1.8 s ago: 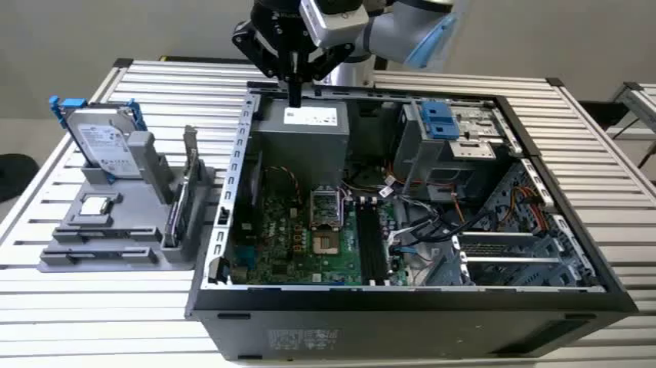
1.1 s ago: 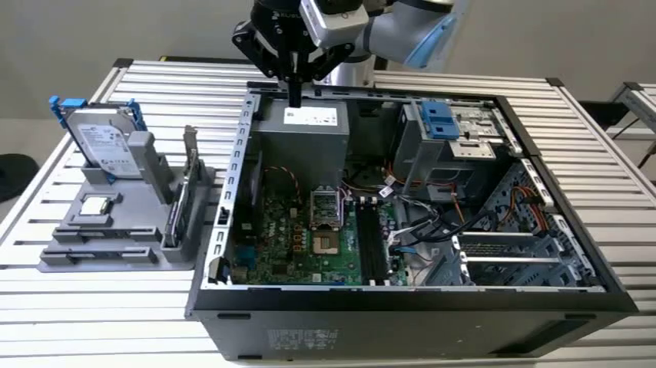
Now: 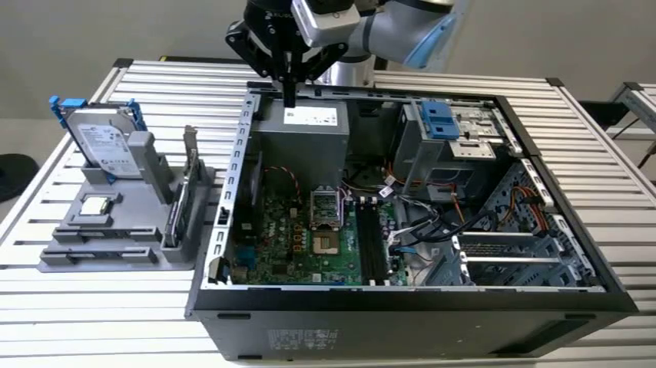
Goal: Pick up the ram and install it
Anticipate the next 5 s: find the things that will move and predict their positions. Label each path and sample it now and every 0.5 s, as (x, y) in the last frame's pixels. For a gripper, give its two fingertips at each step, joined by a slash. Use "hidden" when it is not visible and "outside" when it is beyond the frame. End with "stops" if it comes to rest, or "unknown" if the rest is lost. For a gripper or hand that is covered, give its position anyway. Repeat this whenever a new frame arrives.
gripper: (292, 103)/(292, 103) (285, 103)/(285, 103) (278, 103)/(278, 103) (269, 103)/(269, 103) (260, 103)/(260, 103) (250, 103)/(250, 103) (240, 103)/(240, 103) (229, 103)/(229, 103) (218, 104)/(218, 104) (206, 104)/(206, 104) (194, 104)/(194, 104)

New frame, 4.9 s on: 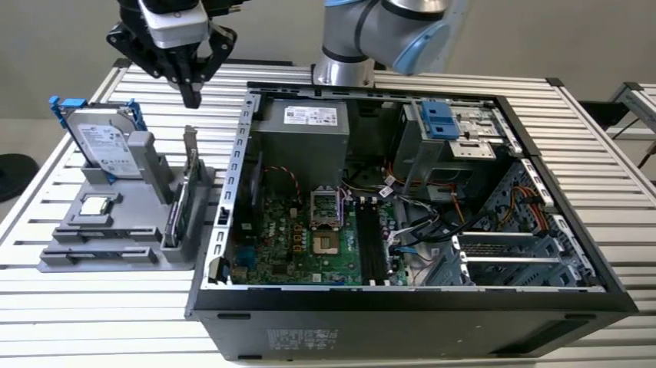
gripper: (196, 104)/(196, 104) (184, 105)/(184, 105) (171, 105)/(171, 105) (158, 106)/(158, 106) (145, 107)/(145, 107) (133, 107)/(133, 107) (122, 107)/(122, 107) (113, 107)/(113, 107) (107, 107)/(107, 107) stops

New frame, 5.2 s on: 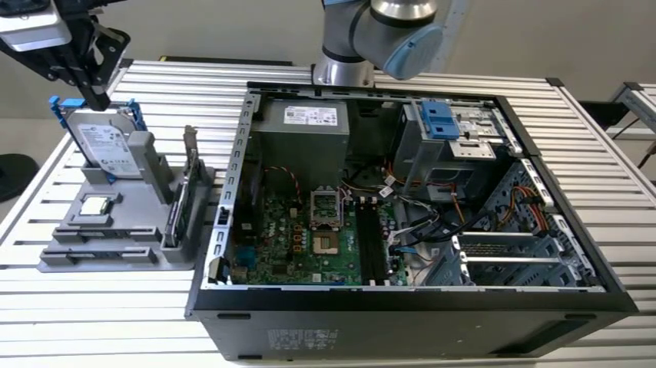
gripper: (102, 107)/(102, 107) (102, 108)/(102, 108) (100, 110)/(100, 110) (98, 113)/(98, 113) (93, 118)/(93, 118) (86, 121)/(86, 121) (85, 124)/(85, 124) (82, 128)/(82, 128) (79, 132)/(79, 132) (77, 135)/(77, 135) (74, 138)/(74, 138)

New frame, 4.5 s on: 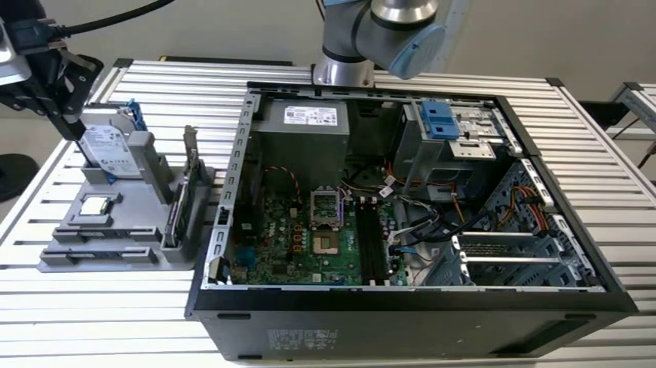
gripper: (77, 135)/(77, 135) (74, 138)/(74, 138) (70, 142)/(70, 142) (62, 147)/(62, 147) (55, 150)/(55, 150) (51, 153)/(51, 153) stops

